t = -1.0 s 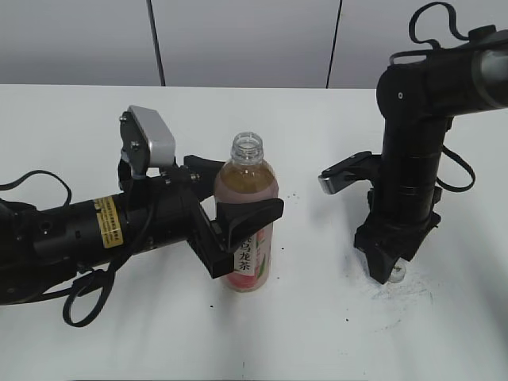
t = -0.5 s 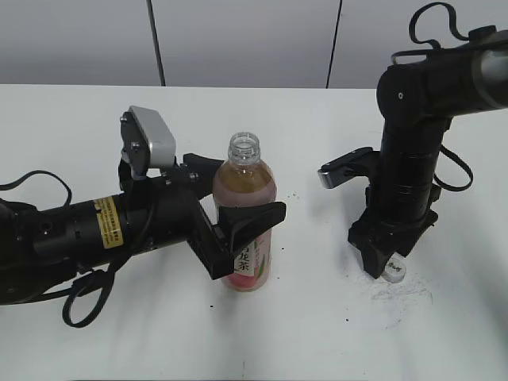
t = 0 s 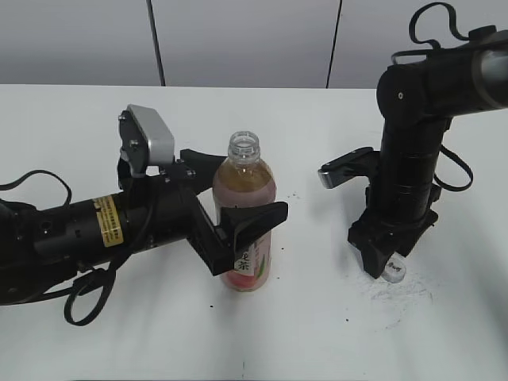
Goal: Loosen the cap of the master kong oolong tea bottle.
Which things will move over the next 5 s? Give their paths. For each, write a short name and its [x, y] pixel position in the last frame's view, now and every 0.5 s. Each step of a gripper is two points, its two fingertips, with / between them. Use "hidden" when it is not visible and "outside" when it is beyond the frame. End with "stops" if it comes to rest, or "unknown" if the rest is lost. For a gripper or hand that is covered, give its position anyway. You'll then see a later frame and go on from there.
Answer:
robot's left gripper: [256, 173]/[280, 205] [248, 145]/[276, 174] [231, 63]/[265, 98] [151, 57]/[193, 90] [0, 166]/[48, 172] outside stops
robot's right gripper: [375, 273]/[398, 255] [375, 273]/[398, 255] [375, 273]/[398, 255] [375, 267]/[400, 250] [399, 255]/[430, 239] [454, 208]/[493, 190] outside stops

